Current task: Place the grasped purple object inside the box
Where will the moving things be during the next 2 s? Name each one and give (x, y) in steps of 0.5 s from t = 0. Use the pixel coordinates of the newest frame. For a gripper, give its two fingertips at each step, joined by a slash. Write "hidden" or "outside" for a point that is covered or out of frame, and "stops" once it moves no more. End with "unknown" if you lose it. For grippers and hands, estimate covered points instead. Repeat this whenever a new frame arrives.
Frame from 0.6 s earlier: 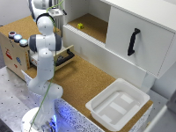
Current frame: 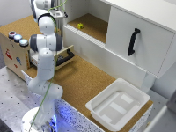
gripper: (49, 25)/(44, 26) (51, 24)/(48, 24) (55, 26)/(51, 26) (54, 34)/(51, 34) (55, 44)/(51, 45)

